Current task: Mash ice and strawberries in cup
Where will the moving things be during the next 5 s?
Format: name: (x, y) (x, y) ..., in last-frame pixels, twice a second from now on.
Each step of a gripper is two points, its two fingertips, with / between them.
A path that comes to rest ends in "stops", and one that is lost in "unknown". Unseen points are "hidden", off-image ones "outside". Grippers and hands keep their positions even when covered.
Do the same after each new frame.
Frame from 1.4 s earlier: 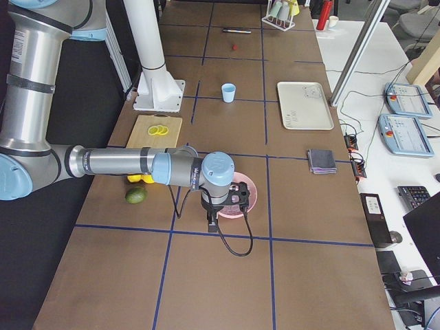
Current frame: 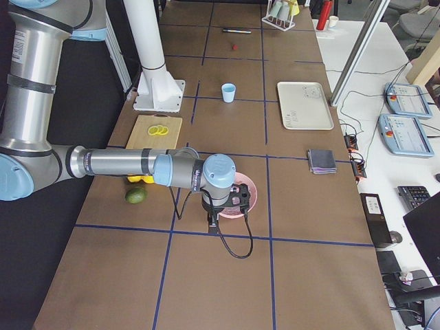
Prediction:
clear ice cube: hidden hidden hidden hidden hidden (222, 195) (222, 195) (222, 195) (223, 193) (225, 186) (228, 170)
robot's right gripper: (212, 204)/(212, 228) (216, 199)/(217, 223) (217, 193)/(218, 217) (224, 183)/(222, 205) (229, 174)/(223, 193) (228, 177)/(221, 194) (228, 180)/(221, 196) (228, 183)/(222, 197) (227, 187)/(223, 196) (229, 185)/(227, 190) (236, 161)/(234, 165)

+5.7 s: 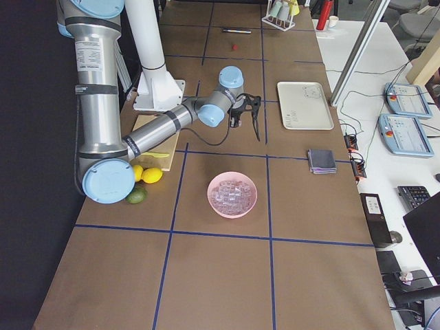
clear ice cube: (236, 124) (225, 89) hidden hidden hidden hidden hidden hidden hidden hidden hidden
robot's right gripper: (234, 106)/(233, 110) (227, 83)/(226, 86) (227, 80)/(225, 84) (229, 79)/(224, 88) (233, 78)/(227, 90) (236, 100)/(231, 114) (237, 135)/(235, 152) (241, 163)/(243, 182) (238, 176)/(239, 196) (228, 182)/(230, 201) (224, 186)/(228, 204)

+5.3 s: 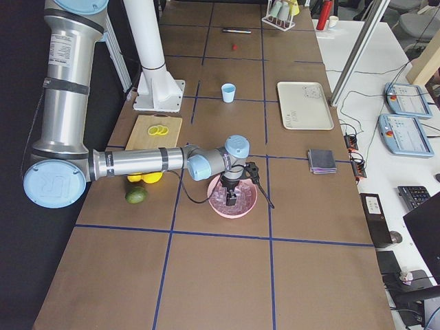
clear ice cube: (233, 201) (233, 201) (233, 201) (233, 201) (233, 193) (234, 185) (236, 159) (240, 114) (235, 100) (231, 87) hidden
robot's right gripper: (225, 187)/(228, 205) (225, 189)/(229, 204) (226, 190)/(229, 204) (227, 193)/(230, 203) (229, 195)/(230, 200) (230, 187)/(232, 192) (231, 158)/(232, 163) (236, 113)/(236, 118) (229, 86)/(228, 90) (227, 80)/(226, 84) (227, 82)/(226, 85)

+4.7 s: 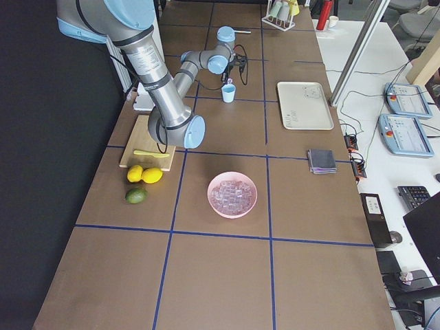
robot's right gripper: (227, 81)/(226, 84) (227, 82)/(226, 86) (228, 78)/(225, 90) (231, 91)/(228, 105) (236, 123)/(236, 140) (243, 160)/(248, 178) (242, 174)/(247, 193) (240, 180)/(245, 199) (237, 182)/(242, 200) (236, 183)/(241, 200) (235, 186)/(240, 201)

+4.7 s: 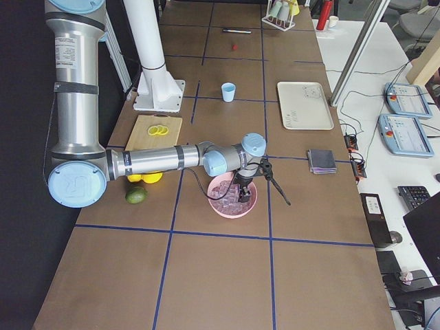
clear ice cube: (243, 199) (243, 189) (243, 179) (242, 161) (235, 118) (230, 96) (227, 90) (224, 84) hidden hidden hidden
robot's left gripper: outside outside outside outside outside outside outside outside outside outside (234, 6)/(233, 9)
robot's right gripper: (235, 184)/(240, 201) (236, 188)/(239, 200) (237, 188)/(239, 193) (242, 153)/(243, 158) (237, 106)/(236, 111) (225, 84)/(223, 88) (224, 82)/(223, 86) (225, 83)/(224, 87) (227, 84)/(225, 88) (229, 78)/(225, 90) (235, 84)/(231, 98)

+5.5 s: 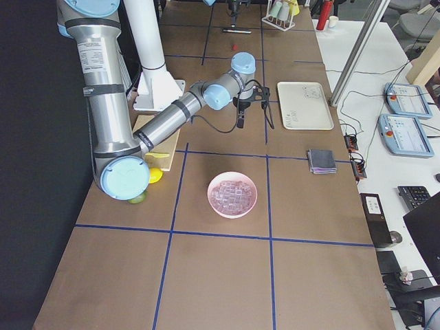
red strawberry: (234, 47) (234, 47) (234, 47) (234, 47) (234, 47) (234, 47) (234, 47) (234, 47) (234, 47) (234, 60) (234, 72)
robot's left gripper: (234, 26)/(233, 31) (232, 34)/(231, 40) (235, 41)/(233, 48) (237, 44)/(236, 51) (236, 45)/(235, 51) (236, 45)/(235, 52) (235, 45)/(235, 52) (235, 47)/(235, 52) (233, 50)/(233, 52) (234, 58)/(235, 59) (231, 77)/(232, 78)
robot's right gripper: (243, 108)/(240, 124) (241, 138)/(242, 157) (236, 154)/(240, 173) stops

